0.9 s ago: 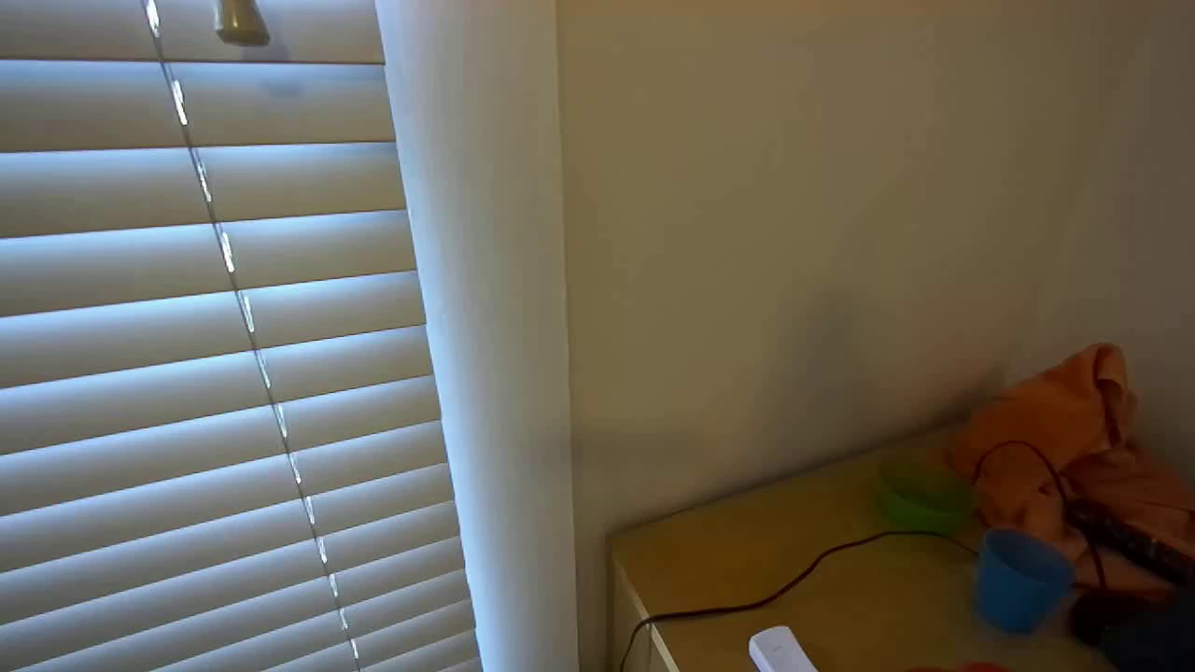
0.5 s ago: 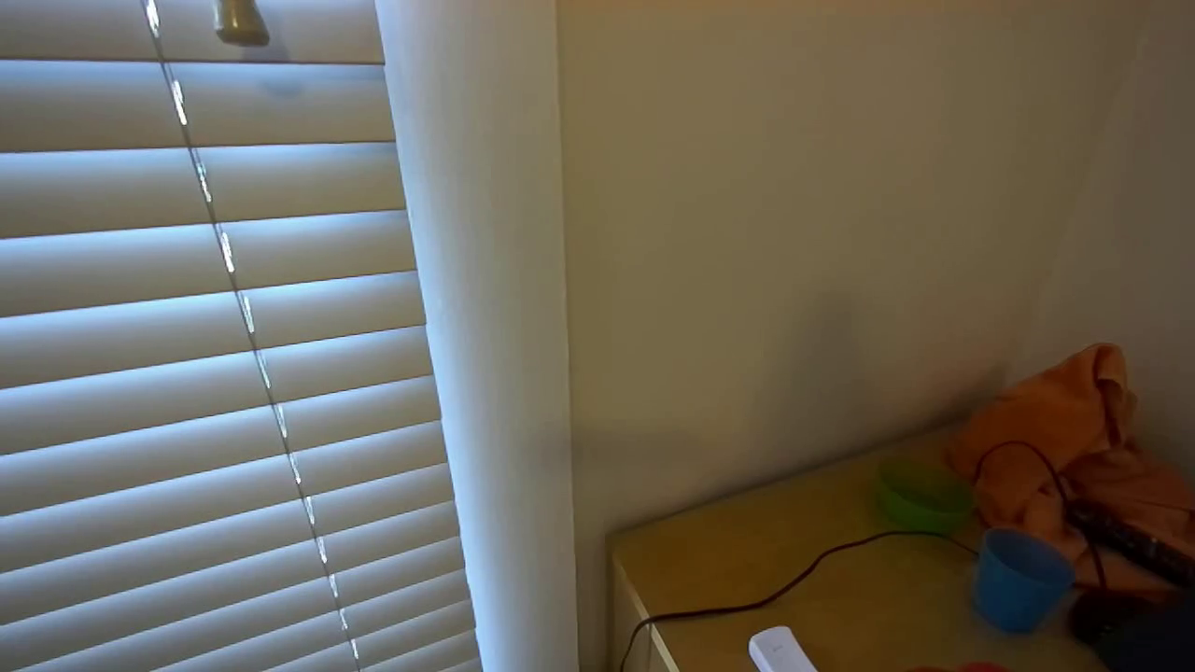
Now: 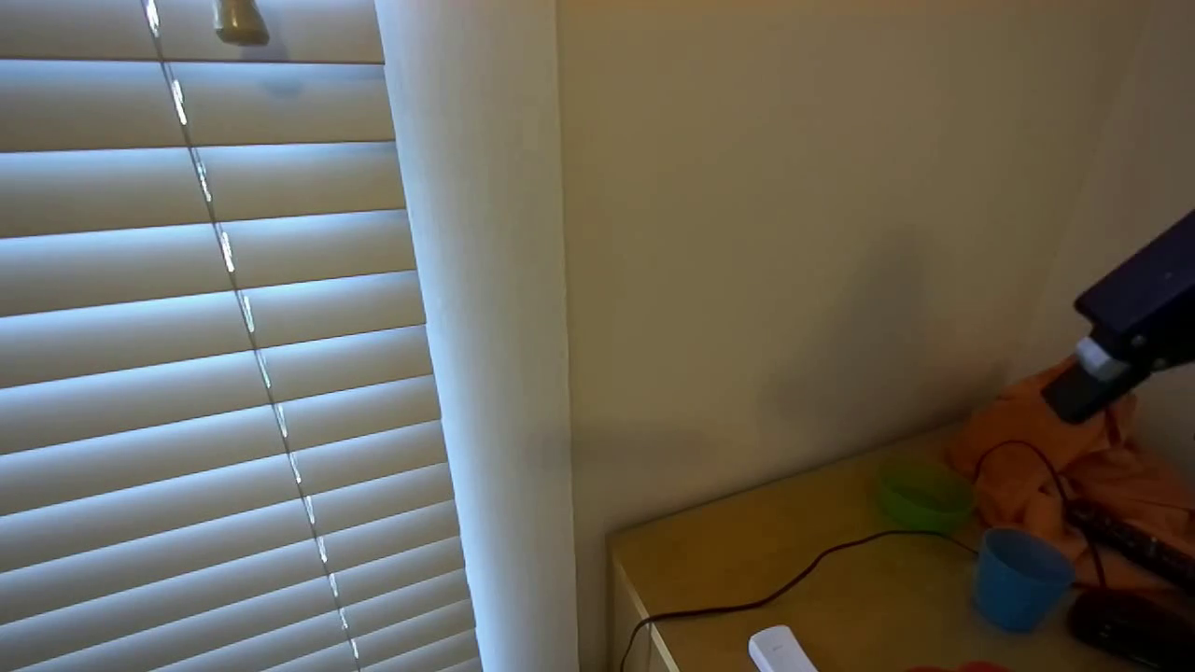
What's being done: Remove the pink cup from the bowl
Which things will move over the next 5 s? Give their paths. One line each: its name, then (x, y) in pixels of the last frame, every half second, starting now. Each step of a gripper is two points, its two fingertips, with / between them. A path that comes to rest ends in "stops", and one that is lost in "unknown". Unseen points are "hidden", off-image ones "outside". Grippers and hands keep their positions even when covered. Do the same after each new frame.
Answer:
pink cup: (978, 668) (978, 668) (978, 668) (978, 668) (978, 668) (978, 668) (978, 668) (974, 666) (970, 663) (966, 661) (963, 622)
gripper: outside/(1056, 422) (1186, 544)/(1056, 500) (1075, 621)/(970, 578) outside/(997, 664) outside outside/(972, 661) outside outside outside outside (1012, 578)/(1007, 577)

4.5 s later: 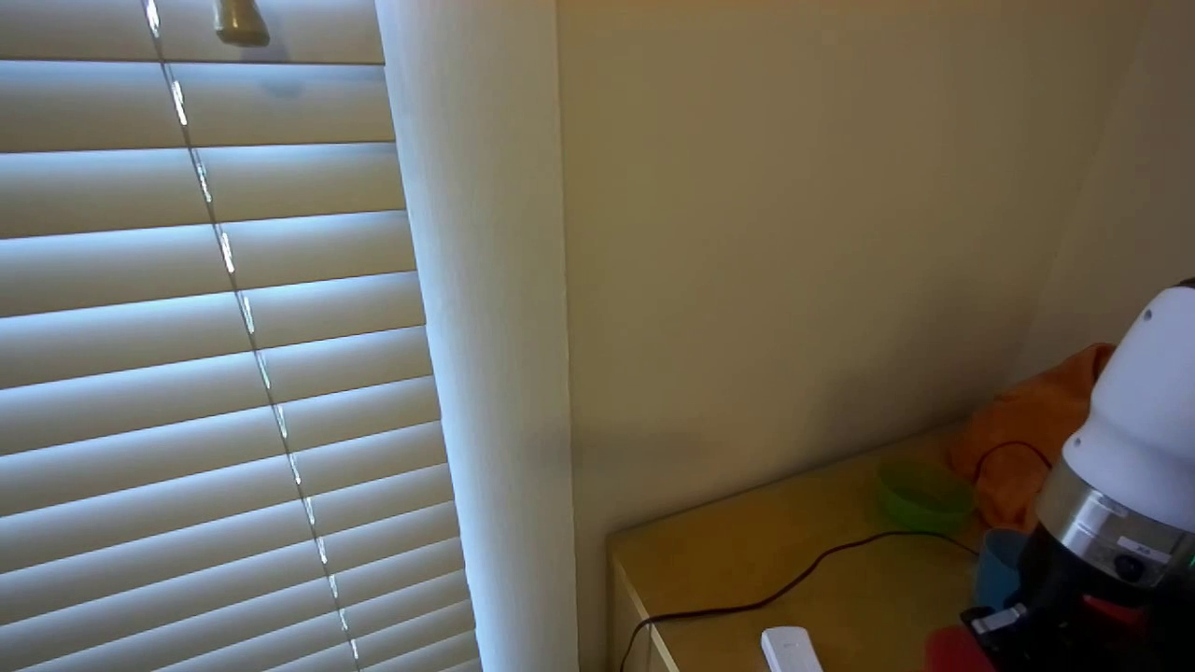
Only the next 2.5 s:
pink cup: (965, 661) (963, 619) (961, 578) (956, 549) (938, 567) (924, 582)
gripper: outside (1015, 569)/(1010, 567) (1046, 542)/(1041, 540) (994, 568)/(990, 566) (986, 595)/(975, 590) (1017, 570)/(950, 539)

